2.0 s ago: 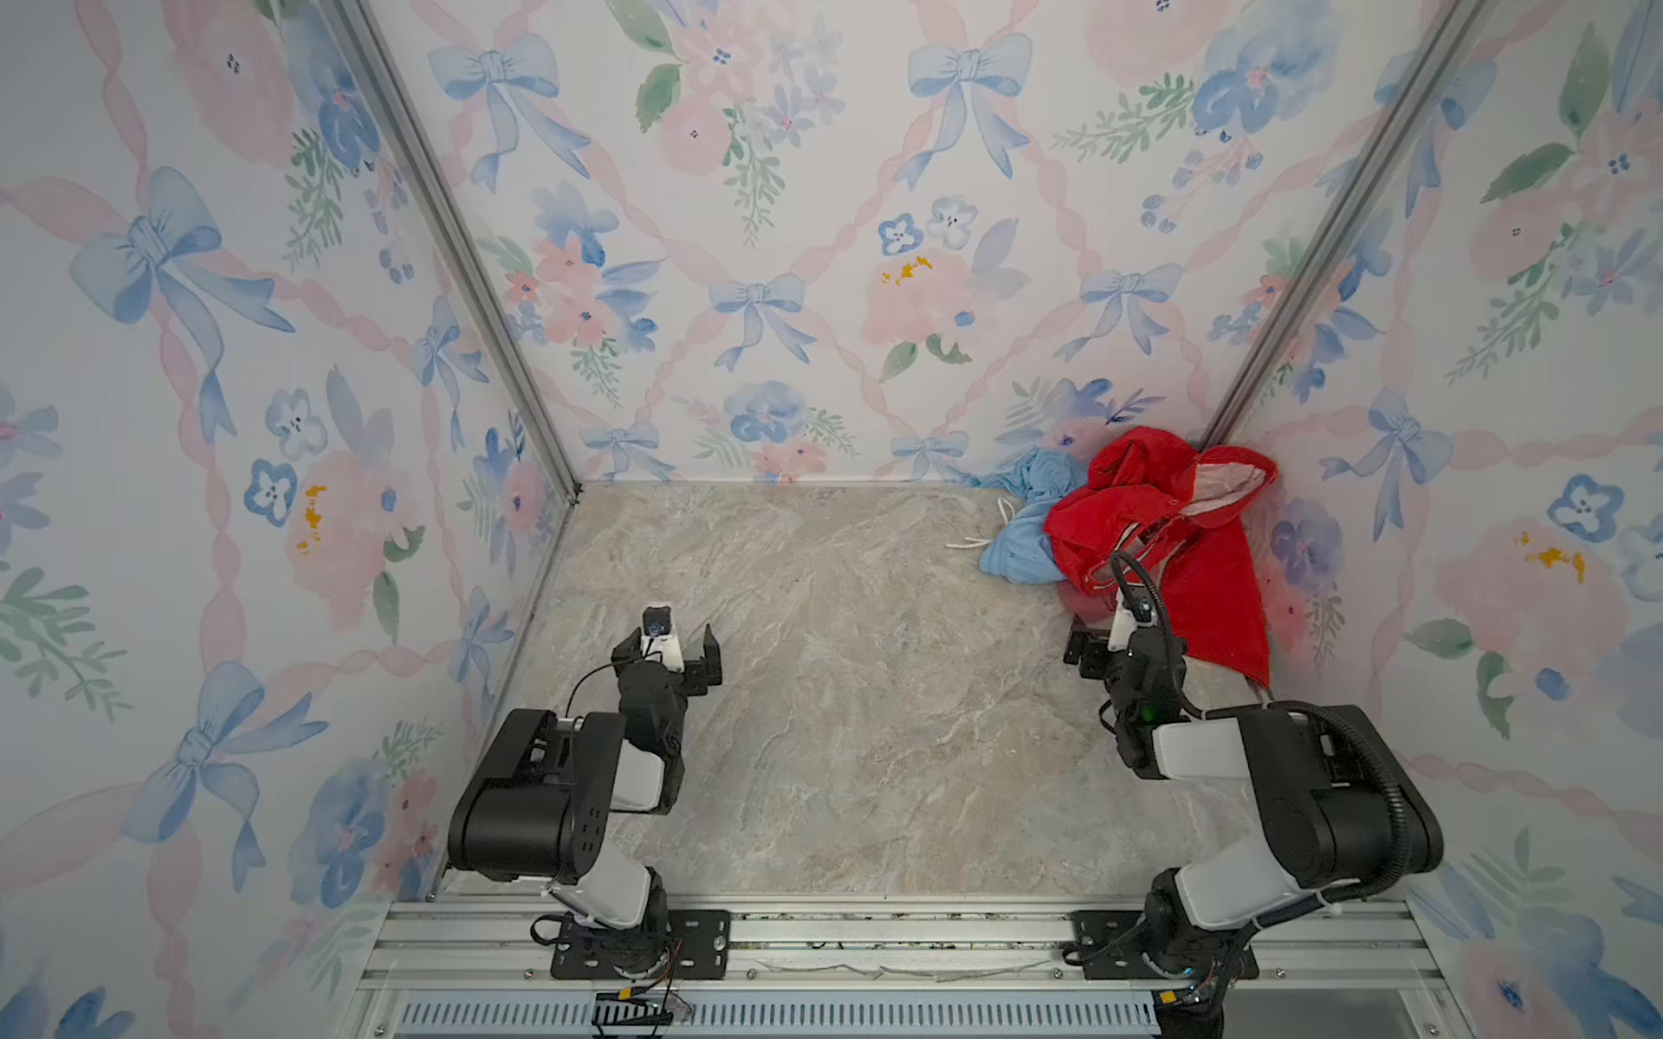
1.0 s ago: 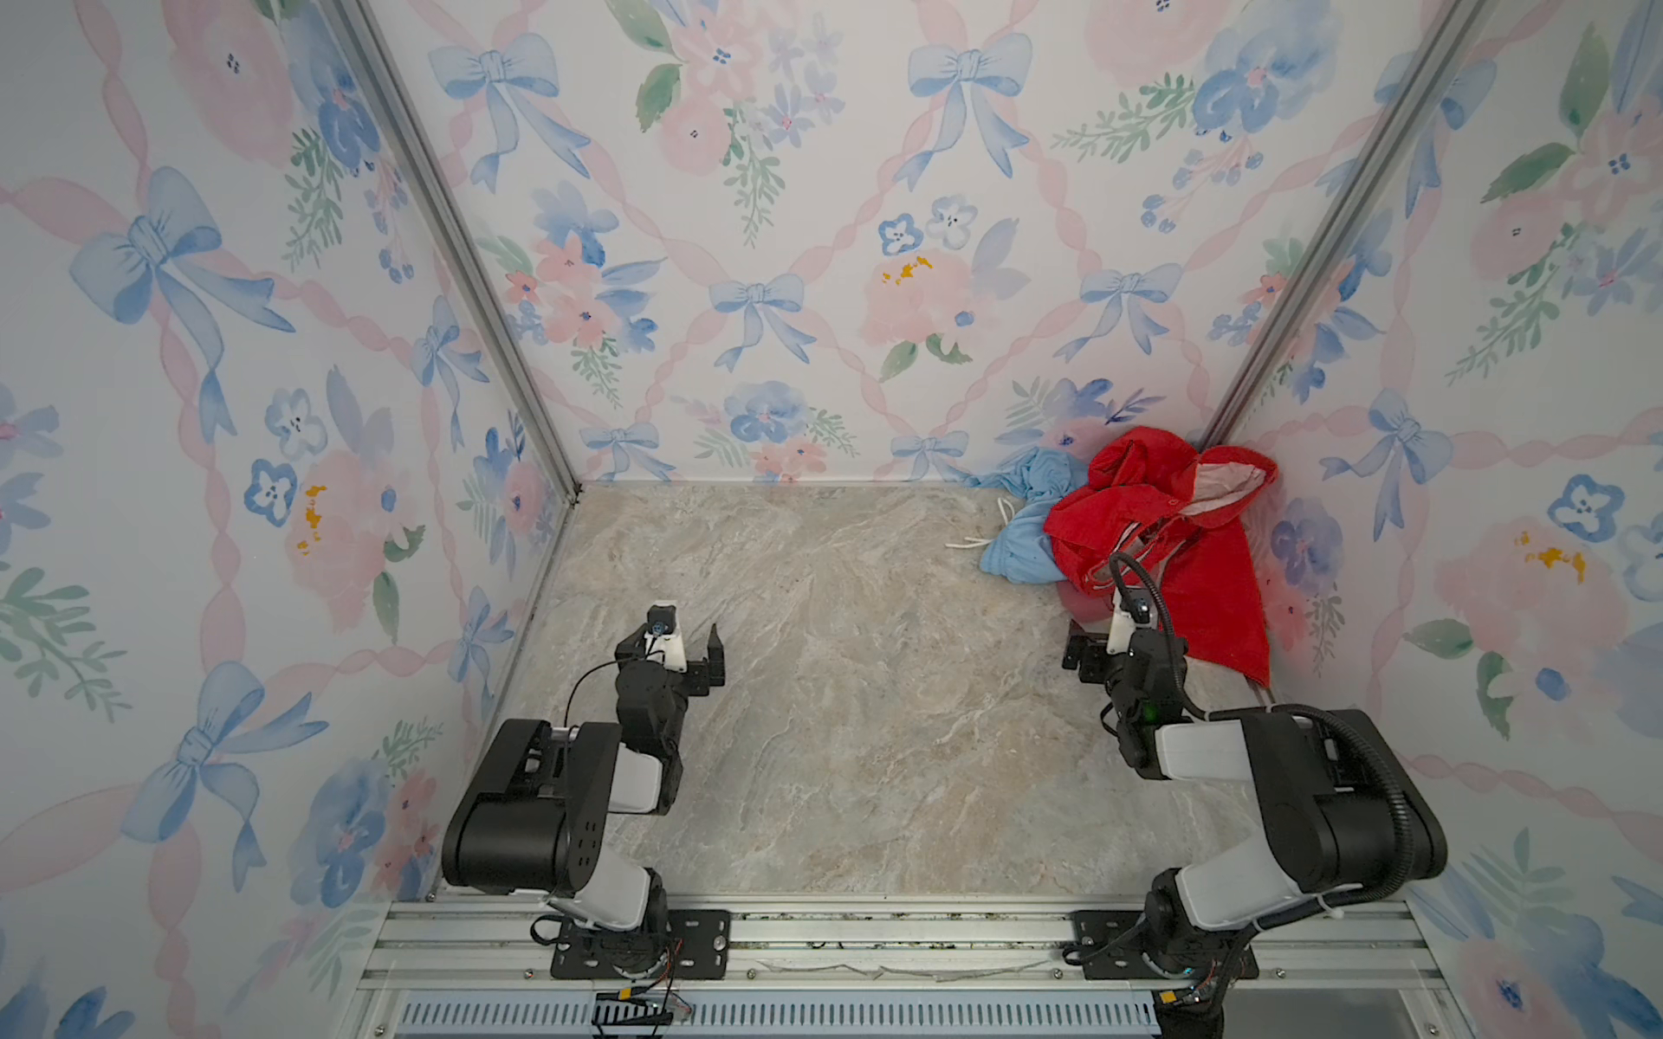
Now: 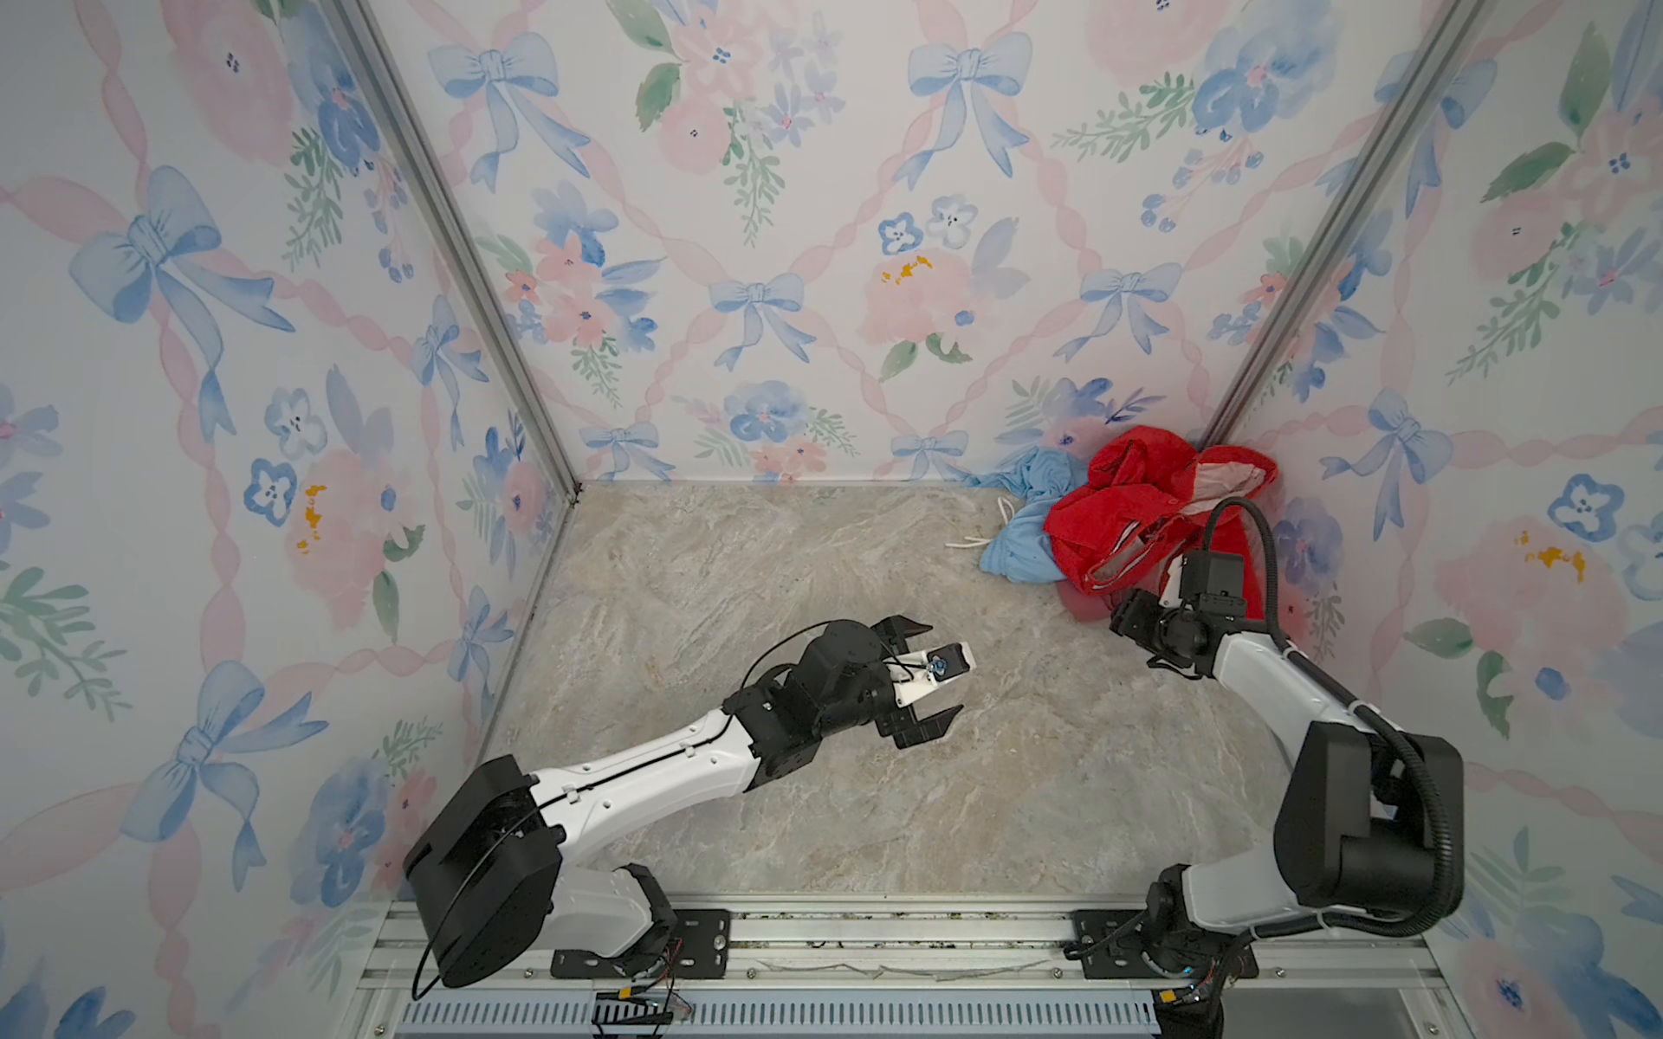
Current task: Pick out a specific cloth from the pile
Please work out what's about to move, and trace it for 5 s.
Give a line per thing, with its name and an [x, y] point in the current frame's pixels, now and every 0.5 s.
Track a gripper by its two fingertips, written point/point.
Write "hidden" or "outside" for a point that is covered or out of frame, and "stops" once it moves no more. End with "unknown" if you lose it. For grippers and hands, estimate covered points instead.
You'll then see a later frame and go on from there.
dusty pink cloth: [1094, 595] [1094, 595] [1094, 595] [1118, 573] [1115, 618] [1109, 626] [1107, 629] [1107, 629] [1107, 629] [1102, 629] [1092, 546]
robot's left gripper: [930, 631]/[958, 705] [930, 607]/[962, 683] [927, 603]/[960, 679] [904, 583]/[943, 655] [834, 529]/[886, 593] [701, 482]/[770, 526] [682, 480]/[752, 517] [677, 489]/[738, 498] [732, 511]/[792, 528] [760, 508]/[817, 534] [748, 502]/[807, 528]
robot's right gripper: [1114, 614]/[1152, 634] [1112, 602]/[1133, 615] [1113, 603]/[1114, 604] [1138, 530]/[1139, 530] [1148, 189]/[1150, 190] [893, 305]/[894, 306] [871, 475]/[896, 490] [928, 539]/[979, 548] [1058, 582]/[1121, 602] [1111, 671]/[1137, 677] [1104, 481]/[1107, 482]

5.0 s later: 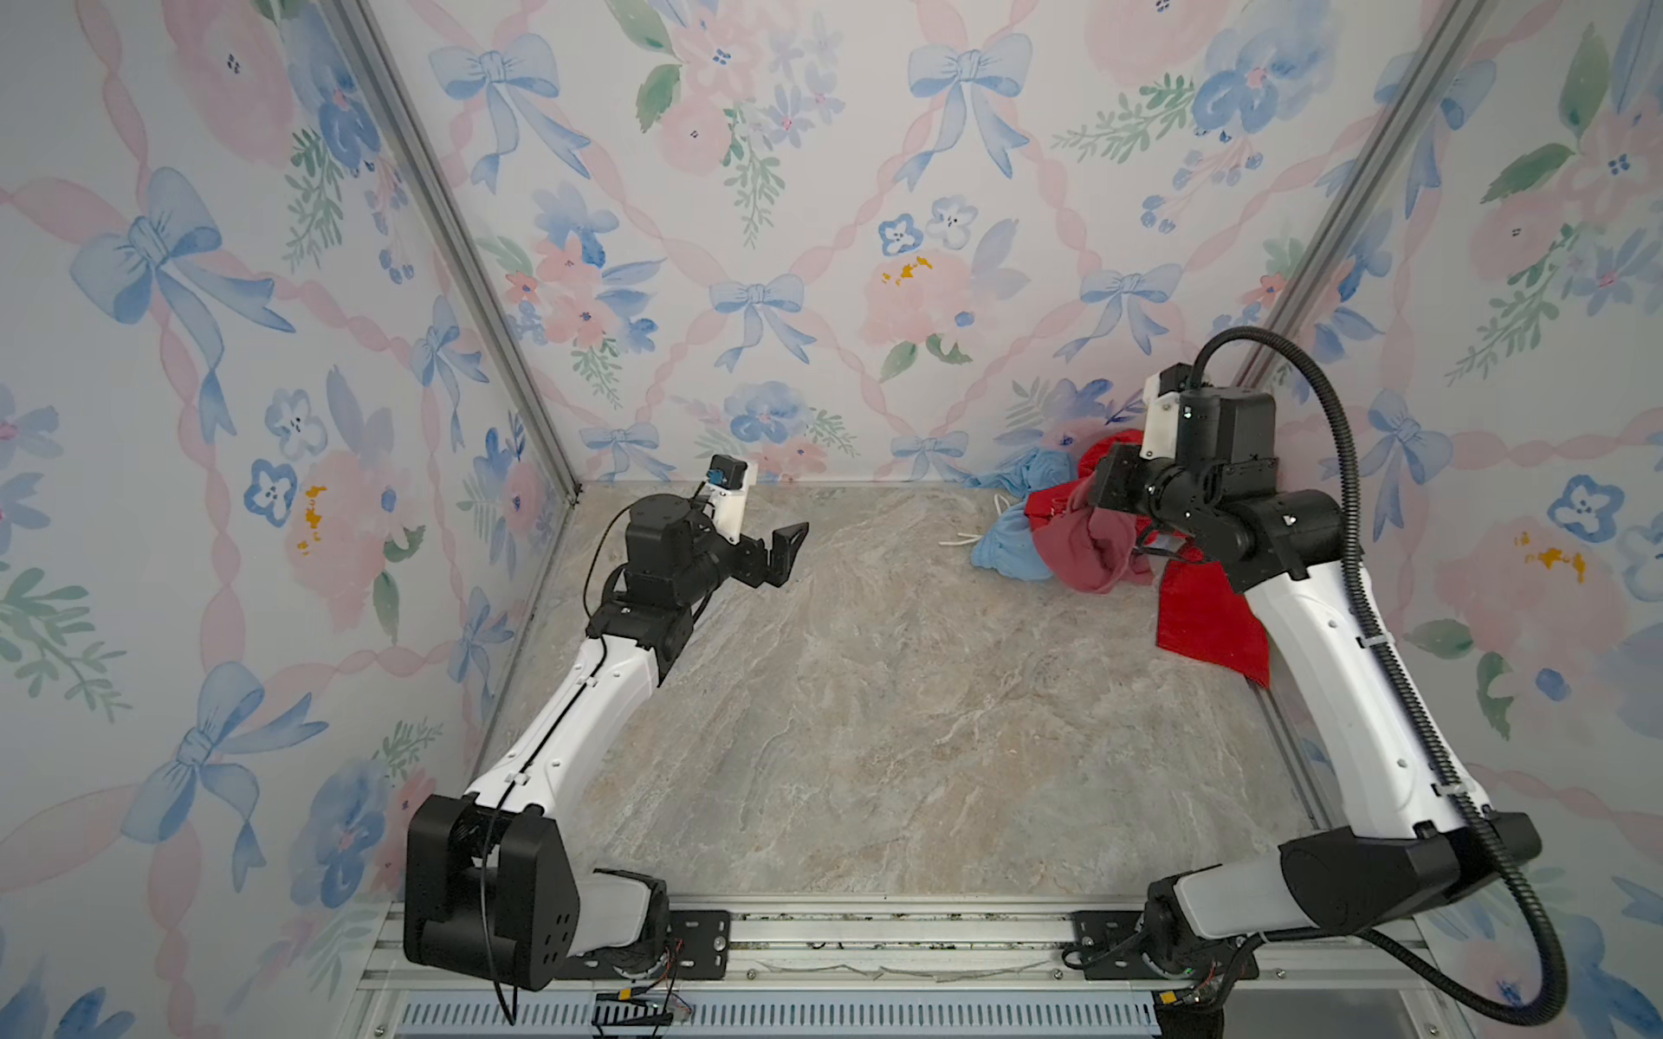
dusty pink cloth: [1091, 540] [824, 530] [808, 527] [834, 527] [843, 534] [844, 535] [841, 534] [798, 551] [743, 601] [749, 655] [754, 678]
robot's left gripper: [745, 501]/[804, 527] [692, 492]/[757, 512] [649, 484]/[718, 498] [669, 507]/[732, 515] [841, 521]/[894, 539] [887, 554]/[936, 582] [904, 578]/[930, 590] [822, 505]/[824, 505] [753, 533]/[756, 534] [761, 575]/[764, 575] [713, 681]/[730, 679]
robot's right gripper: [1098, 463]/[1100, 463] [862, 311]/[864, 312] [865, 434]/[877, 437] [901, 560]/[946, 572] [902, 691]/[959, 674] [1039, 716]/[1101, 718] [1026, 727]/[1085, 731] [1005, 717]/[1061, 719] [977, 712]/[1031, 709] [976, 713]/[1031, 710] [951, 717]/[1006, 711]

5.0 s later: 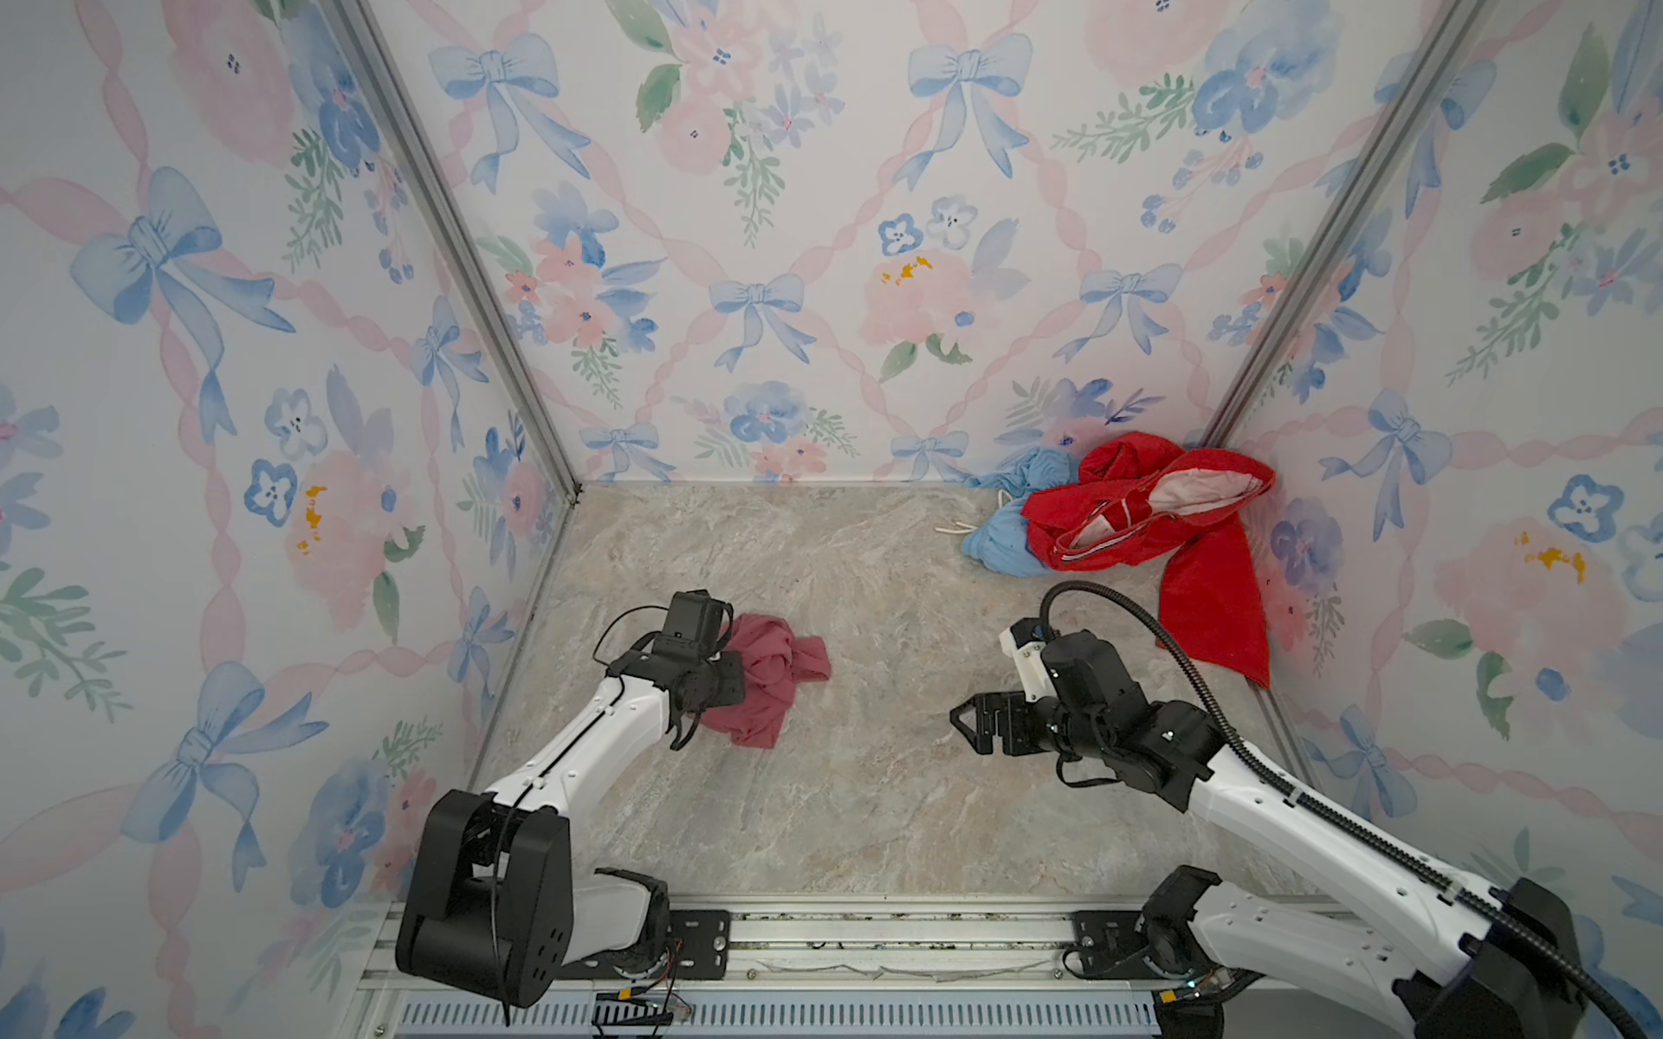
dusty pink cloth: [754, 678] [754, 678] [754, 681] [743, 670] [752, 652] [725, 544] [695, 534] [677, 564] stops
robot's left gripper: [713, 681]/[730, 679] [704, 664]/[771, 654] [718, 673]/[780, 661] [713, 679]/[771, 665] [740, 654]/[744, 652] [717, 520]/[723, 518] [684, 543]/[688, 541] [660, 570]/[665, 568] [646, 565]/[677, 556] [630, 547]/[680, 533] [617, 538]/[677, 520]
robot's right gripper: [951, 717]/[1006, 711] [929, 724]/[982, 716] [900, 738]/[952, 723] [902, 745]/[954, 730] [908, 746]/[959, 729] [910, 744]/[962, 728] [905, 746]/[958, 732] [878, 744]/[931, 728] stops

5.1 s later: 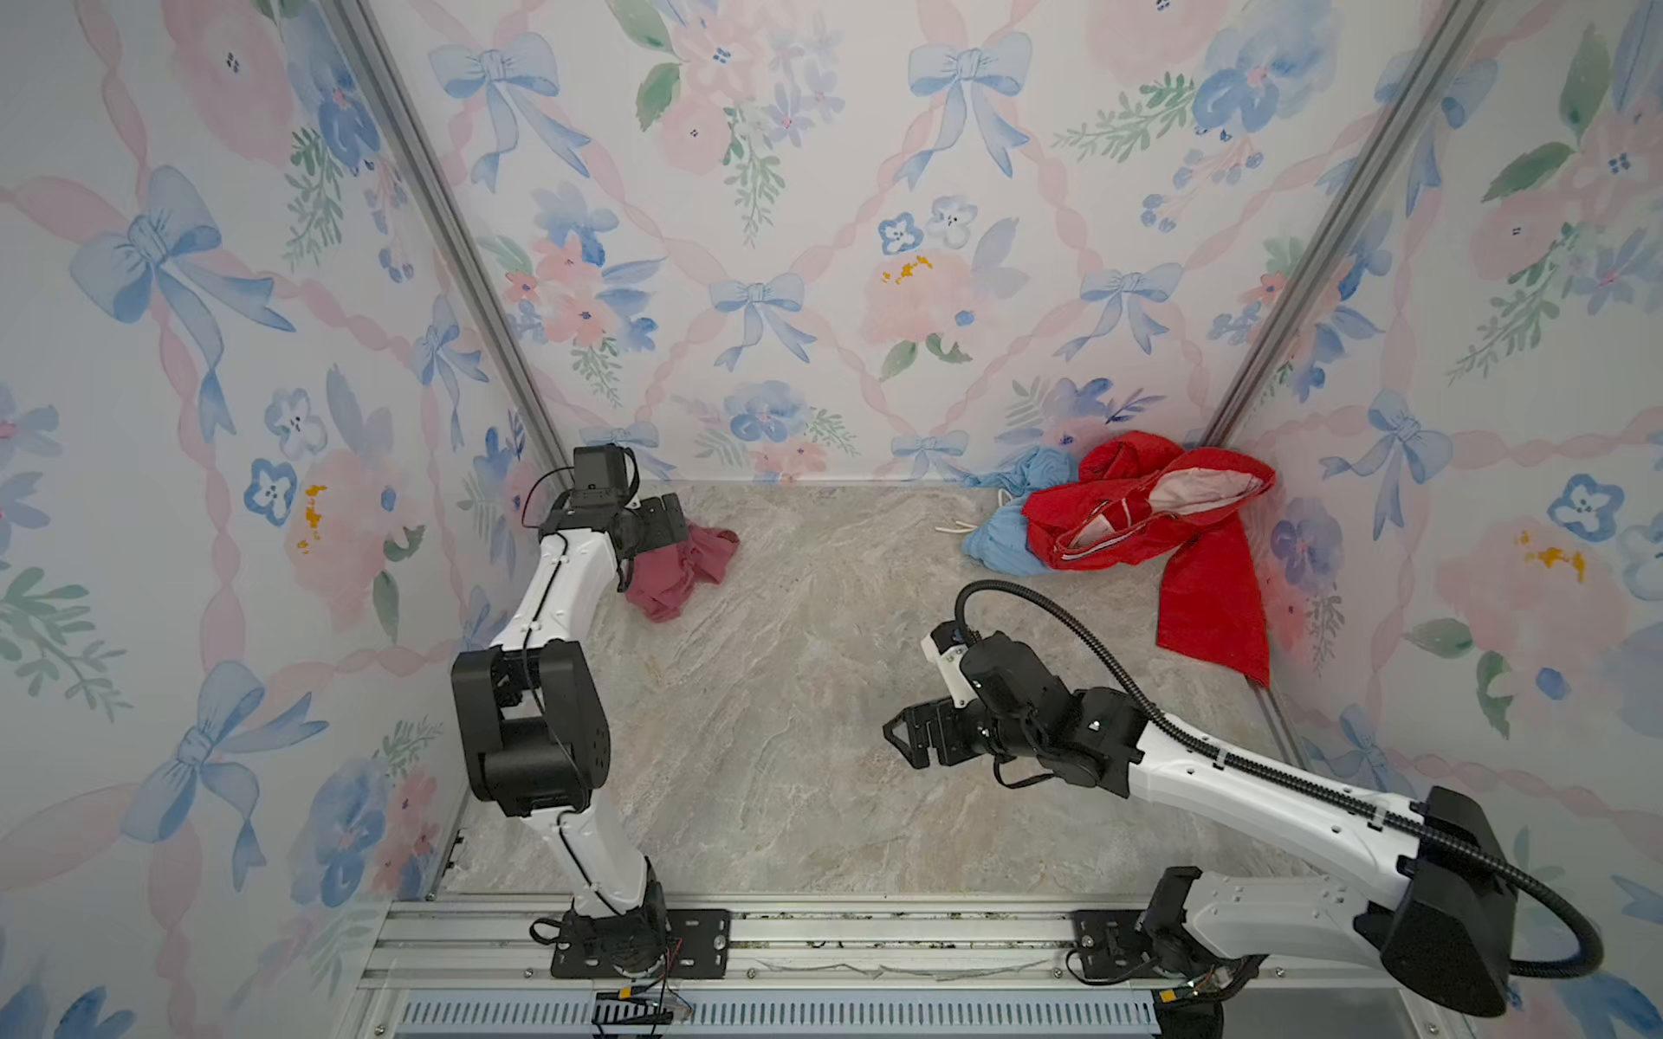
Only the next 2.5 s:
robot's left gripper: [618, 537]/[679, 520] [644, 609]/[711, 594] [598, 699]/[668, 673] [589, 677]/[657, 655] [625, 638]/[691, 628] [630, 633]/[696, 626]
robot's right gripper: [887, 730]/[942, 713] [1011, 695]/[1071, 698] [1077, 694]/[1145, 700] [1095, 675]/[1168, 682] [1083, 663]/[1151, 668] [1055, 647]/[1117, 642]

